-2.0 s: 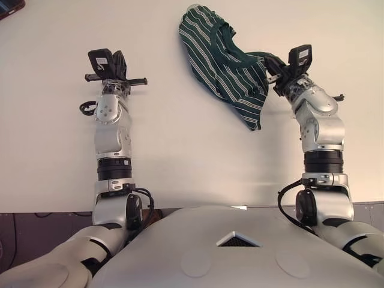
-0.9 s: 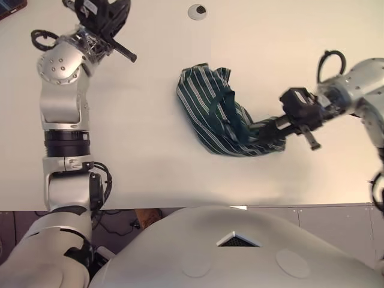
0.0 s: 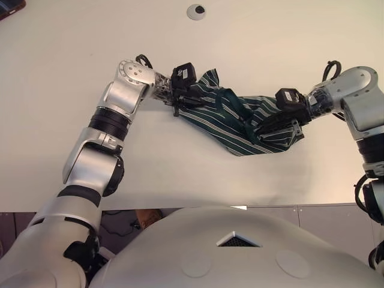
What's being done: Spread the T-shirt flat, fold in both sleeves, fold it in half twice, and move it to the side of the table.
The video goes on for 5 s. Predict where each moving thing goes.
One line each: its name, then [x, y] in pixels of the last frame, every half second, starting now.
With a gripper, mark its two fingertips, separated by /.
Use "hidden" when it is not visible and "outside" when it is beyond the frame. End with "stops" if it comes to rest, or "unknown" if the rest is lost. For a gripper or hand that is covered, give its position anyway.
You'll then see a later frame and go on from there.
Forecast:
green striped T-shirt: [236, 117] [224, 136] [228, 138] [228, 136] [216, 105] [183, 24] [165, 33] [168, 52] [157, 96] [155, 97] [194, 111]
left gripper: [205, 96]/[203, 105] [188, 140]/[187, 145] [197, 134]/[197, 138] [195, 132]/[196, 135] [184, 115]/[185, 118] outside outside [159, 85]/[161, 88] [139, 149]/[140, 152] [145, 146]/[145, 149] [149, 143]/[149, 146]
right gripper: [256, 133]/[254, 128] [249, 117]/[248, 110] [256, 118]/[255, 113] [259, 114]/[259, 109] [260, 93]/[260, 89] outside outside [191, 17]/[192, 13] [190, 38]/[193, 35] [179, 90]/[178, 84] [223, 106]/[221, 88]

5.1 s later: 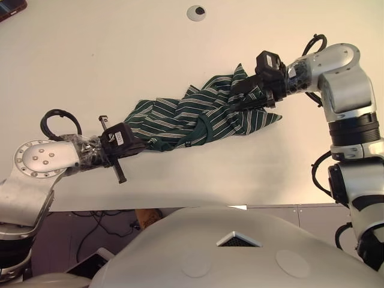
green striped T-shirt: [202, 114] [202, 114] [200, 78] [197, 43] [194, 16] [188, 23] [181, 27] [172, 18] [163, 9] [182, 61] [196, 93]
left gripper: [149, 143]/[150, 146] [157, 139]/[157, 142] outside outside outside outside outside outside outside [176, 158]/[179, 168] [175, 164]/[175, 174]
right gripper: [232, 109]/[230, 89] [214, 118]/[213, 108] outside outside outside outside outside outside outside [242, 135]/[241, 130] [245, 133]/[244, 129]

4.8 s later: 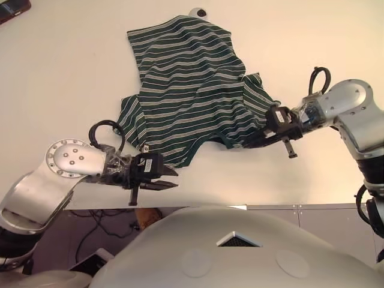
green striped T-shirt: [193, 94] [200, 92] [206, 91] [208, 90] [207, 90] [206, 91] [207, 99] [215, 100] stops
left gripper: [178, 175]/[179, 185] [169, 149]/[170, 157] [160, 124]/[161, 128] [151, 109]/[153, 112] [142, 102]/[144, 106] [133, 95]/[136, 99] [129, 106]/[131, 109] [170, 126]/[171, 129] [185, 132]/[187, 135] [164, 113]/[169, 124] [161, 107]/[165, 119]
right gripper: [244, 147]/[242, 143] [246, 111]/[246, 108] [249, 75]/[250, 72] [242, 76]/[244, 72] [229, 101]/[229, 96] [216, 127]/[215, 119] [221, 146]/[220, 139] [220, 96]/[221, 88] [229, 93]/[230, 86] [274, 124]/[279, 113] [284, 127]/[288, 119]

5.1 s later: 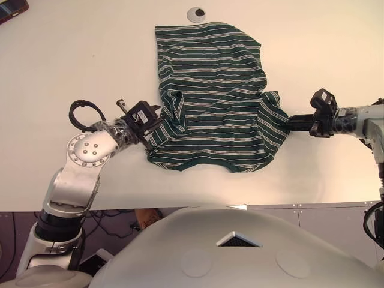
green striped T-shirt: [214, 101] [209, 99] [206, 99] [205, 98] [206, 99] [206, 106] [203, 124] [202, 87] [196, 81] [192, 77] [193, 81]
left gripper: [161, 106]/[164, 118] [164, 101]/[169, 112] [158, 104]/[164, 115] [142, 108]/[148, 124] [157, 134]/[156, 150] [164, 152]/[163, 161] [161, 160]/[161, 165] [144, 60]/[146, 65] [135, 58]/[138, 63] [133, 64]/[136, 69] [150, 98]/[152, 102]
right gripper: [284, 126]/[287, 119] [241, 131]/[243, 124] [238, 114]/[241, 100] [256, 122]/[257, 108] [259, 150]/[256, 139] [246, 166]/[245, 161] [260, 158]/[259, 152] [257, 55]/[257, 47] [247, 45]/[246, 38] [238, 46]/[236, 40] [234, 87]/[233, 82]

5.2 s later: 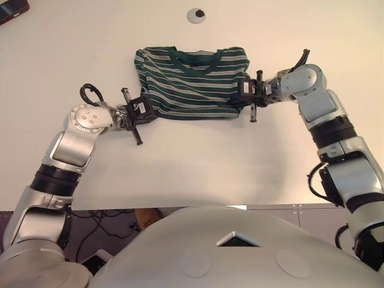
green striped T-shirt: [193, 83] [210, 108] [205, 107] [190, 104] [190, 104] [194, 105] [196, 103] [195, 83] [194, 76] stops
left gripper: [157, 112]/[158, 116] [158, 83]/[159, 86] [174, 112]/[175, 115] [145, 73]/[148, 81] [151, 129]/[152, 138] [166, 136]/[165, 140] [163, 128]/[163, 133] [152, 67]/[154, 72] [134, 43]/[140, 46] [170, 79]/[172, 82] [159, 63]/[162, 65]
right gripper: [232, 103]/[231, 99] [215, 41]/[215, 39] [229, 96]/[228, 92] [223, 93]/[222, 83] [233, 130]/[231, 119] [214, 128]/[216, 125] [218, 116]/[219, 113] [229, 71]/[229, 65] [219, 58]/[219, 53] [227, 31]/[228, 26] [197, 65]/[199, 61]

